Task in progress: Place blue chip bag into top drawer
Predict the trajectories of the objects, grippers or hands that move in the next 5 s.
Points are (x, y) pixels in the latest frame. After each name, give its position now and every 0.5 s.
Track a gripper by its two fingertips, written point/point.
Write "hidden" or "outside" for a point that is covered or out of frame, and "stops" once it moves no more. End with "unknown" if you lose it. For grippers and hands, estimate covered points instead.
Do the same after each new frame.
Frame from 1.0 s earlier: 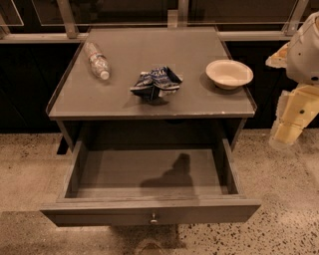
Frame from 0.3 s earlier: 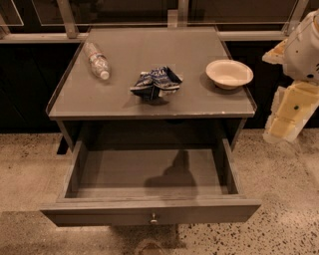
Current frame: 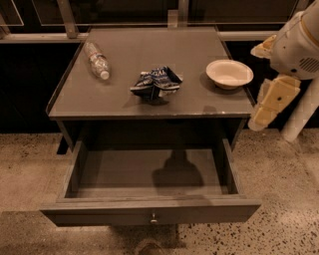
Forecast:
robot gripper: (255, 127)/(252, 52) (233, 113)/(232, 44) (222, 107)/(222, 42) (215, 106)/(218, 44) (192, 103)/(196, 44) (177, 102)/(180, 49) (162, 104)/(165, 54) (160, 98)/(162, 60) (158, 93)/(160, 67) (158, 88)/(160, 69) (162, 86)/(163, 71)

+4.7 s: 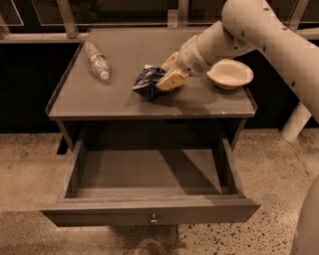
blue chip bag: (155, 83) (160, 85) (167, 95) (172, 110) (173, 117) (174, 139) (175, 154) (177, 164) (179, 174) stops
robot gripper: (159, 86)/(160, 70) (163, 86)/(165, 72) (171, 95)/(173, 81) (178, 110)/(181, 96) (178, 117)/(181, 104) (179, 140)/(183, 128) (180, 154)/(185, 143) (182, 163)/(186, 153) (183, 172)/(188, 163) (183, 172)/(187, 164) (181, 174)/(186, 164)

